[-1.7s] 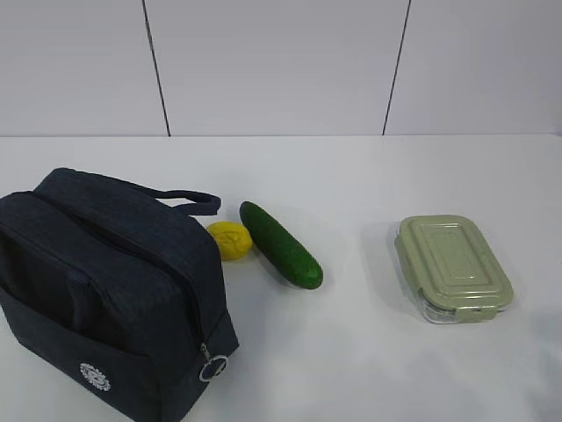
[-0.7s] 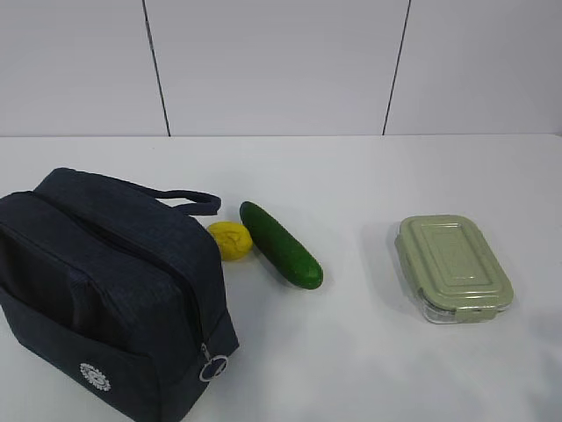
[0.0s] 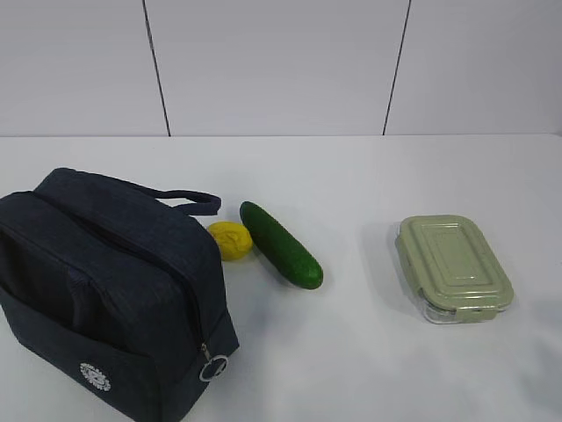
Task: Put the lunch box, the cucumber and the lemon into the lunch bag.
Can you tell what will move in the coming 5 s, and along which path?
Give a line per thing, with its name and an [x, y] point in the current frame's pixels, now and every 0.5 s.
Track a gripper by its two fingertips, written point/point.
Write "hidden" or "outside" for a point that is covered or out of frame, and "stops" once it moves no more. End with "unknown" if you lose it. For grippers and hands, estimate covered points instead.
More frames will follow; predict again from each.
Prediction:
robot's right gripper: outside outside outside [552, 236]/outside [482, 220]/[508, 233] [502, 219]/[520, 229] [522, 240]/[539, 246] [502, 233]/[516, 242] [501, 219]/[517, 231] [500, 220]/[522, 238] [497, 226]/[515, 242]

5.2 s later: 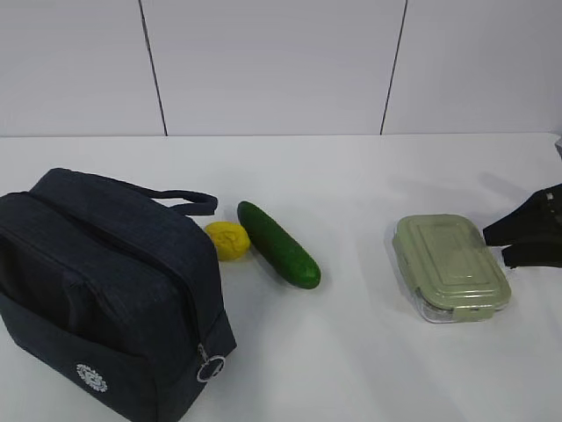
green-lidded lunch box: [453, 268] [453, 268] [453, 268] [453, 268] [453, 268] [452, 269] [451, 269] [451, 269] [450, 269] [444, 272] [442, 273]
robot's right gripper: [487, 239]/[504, 256] [485, 237]/[504, 253] [480, 239]/[498, 255] [468, 245]/[484, 262] [466, 244]/[480, 261] [464, 246]/[478, 263] [466, 248]/[481, 263] [454, 253]/[470, 266] [455, 249]/[469, 261] stops

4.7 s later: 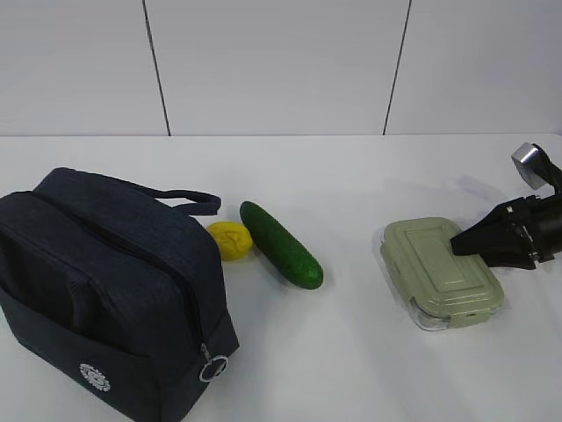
green-lidded lunch box: [442, 273] [442, 273] [443, 272] [445, 269] [450, 258] [452, 236] [451, 226] [451, 218] [449, 216] [447, 213] [445, 211]
robot's right gripper: [454, 250]/[466, 260] [455, 250]/[465, 260] [454, 250]/[465, 259] [458, 245]/[470, 256] [461, 231]/[474, 243] [466, 209]/[479, 222] [465, 199]/[478, 214] [465, 192]/[478, 207] [464, 191]/[477, 207] [460, 189]/[473, 205] [459, 185]/[471, 201]

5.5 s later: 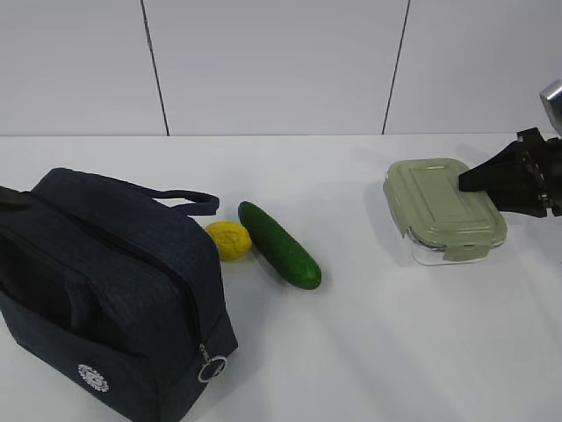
dark blue lunch bag: [112, 290] [112, 290] [126, 289] [118, 272] [93, 266] [81, 267] [86, 267] [92, 263] [97, 259] [105, 256] [113, 255]
green-lidded lunch box: [445, 211] [445, 211] [445, 211] [447, 205] [440, 190] [419, 175] [377, 168] [310, 172] [244, 177] [192, 165] [153, 139]
robot's left gripper: outside/[18, 204] [17, 247]/[36, 210] [60, 245]/[66, 235] [53, 202]/[54, 201] [24, 198]/[24, 198] [28, 207]/[28, 207] [23, 203]/[23, 203] [39, 194]/[39, 194] [47, 183]/[47, 183] [51, 177]/[51, 177] [63, 175]/[63, 175]
robot's right gripper: [459, 185]/[471, 200] [459, 185]/[471, 200] [459, 184]/[471, 200] [459, 183]/[471, 199] [459, 160]/[472, 177] [442, 141]/[456, 160] [387, 126]/[403, 145] [310, 79]/[328, 100] [238, 125]/[263, 143] [221, 106]/[247, 125] [171, 87]/[204, 105]

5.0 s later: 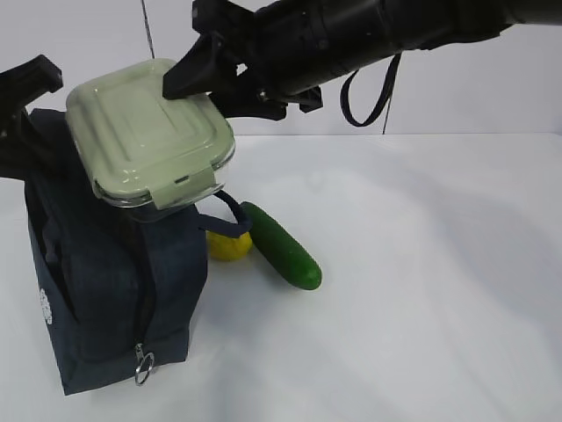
dark blue lunch bag: [114, 255] [106, 263] [102, 248] [119, 237] [119, 234] [125, 236] [136, 239] [108, 258] [88, 271] stops
green-lidded lunch box: [150, 137] [159, 162] [162, 170] [142, 189] [130, 204] [139, 229] [154, 258] [120, 276] hidden hidden hidden
robot's left gripper: [63, 175]/[63, 175] [68, 172]/[68, 172] [84, 156]/[84, 156] [93, 146]/[93, 146] [97, 141]/[97, 141] [97, 138]/[97, 138] [94, 143]/[94, 142] [70, 168]/[70, 168] [34, 188]/[34, 188] stops
robot's right gripper: [169, 89]/[201, 107] [174, 122]/[205, 134] [167, 130]/[200, 136] [125, 165]/[161, 165] [115, 178]/[151, 181] [106, 185]/[142, 191] [82, 187]/[130, 193] [78, 186]/[127, 186] [176, 191]/[212, 176] [280, 206]/[308, 179] [297, 243]/[325, 224]

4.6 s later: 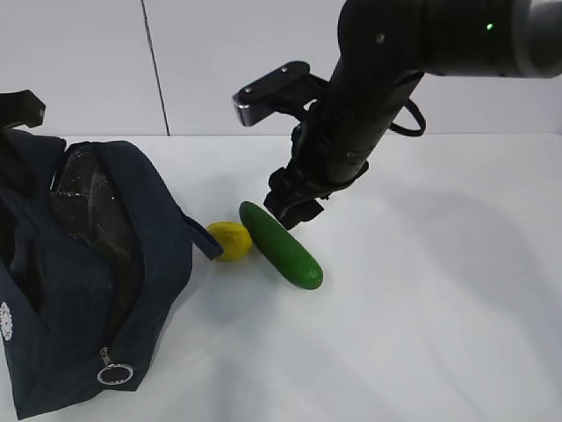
green cucumber: [281, 246] [281, 246] [281, 246] [281, 246] [281, 246] [278, 235] [247, 218] [200, 200] [153, 181] [121, 194] hidden
robot's left gripper: [31, 189]/[31, 189] [32, 188]/[32, 188] [32, 188]/[33, 188] [32, 188]/[33, 188] [32, 188]/[33, 188] [32, 188]/[33, 188] [32, 188]/[33, 188] [34, 185]/[34, 184] [35, 182]/[35, 182] [42, 181]/[42, 181] [50, 179]/[50, 179]
robot's right gripper: [287, 220]/[316, 195] [293, 243]/[321, 224] [270, 241]/[302, 221] [270, 263]/[299, 243] [272, 265]/[297, 248] [273, 262]/[294, 248] [262, 211]/[284, 199] [241, 139]/[270, 135] [167, 161]/[203, 156] [113, 228]/[153, 221] [66, 220]/[121, 214]

